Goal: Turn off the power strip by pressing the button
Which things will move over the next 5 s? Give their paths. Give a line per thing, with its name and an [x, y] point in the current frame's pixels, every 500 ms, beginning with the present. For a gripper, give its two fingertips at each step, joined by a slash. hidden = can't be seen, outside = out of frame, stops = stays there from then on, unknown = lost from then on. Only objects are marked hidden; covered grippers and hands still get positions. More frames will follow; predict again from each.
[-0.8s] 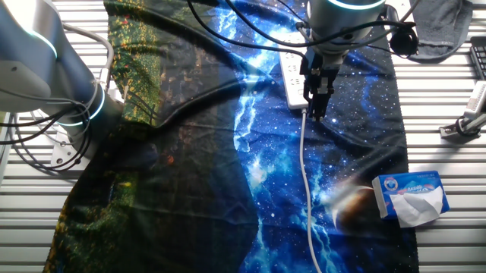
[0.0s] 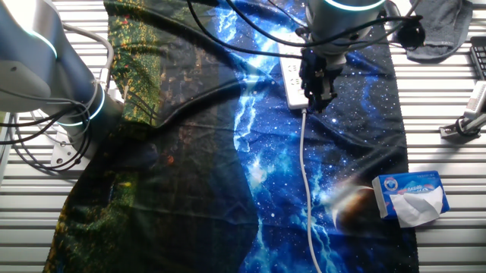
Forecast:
gripper: [305, 84]/[313, 112] [308, 98]/[309, 100] [310, 99]/[310, 99] [321, 87]/[323, 94] [325, 95]/[327, 103] [327, 96]/[332, 110] [326, 97]/[331, 111] [321, 92]/[325, 106] [314, 93]/[318, 106] [310, 88]/[315, 108] [309, 88]/[315, 108]

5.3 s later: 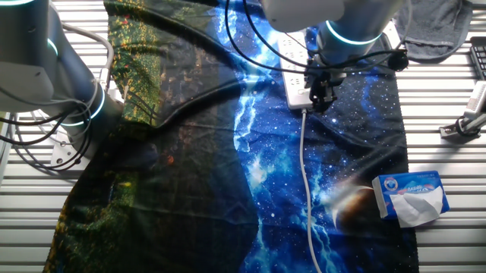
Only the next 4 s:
gripper: [307, 89]/[313, 109] [304, 90]/[310, 110] [304, 90]/[309, 110] [303, 93]/[309, 112] [303, 96]/[307, 109] [311, 85]/[318, 106] [318, 81]/[324, 97] [322, 85]/[323, 86] [322, 83]/[322, 83]

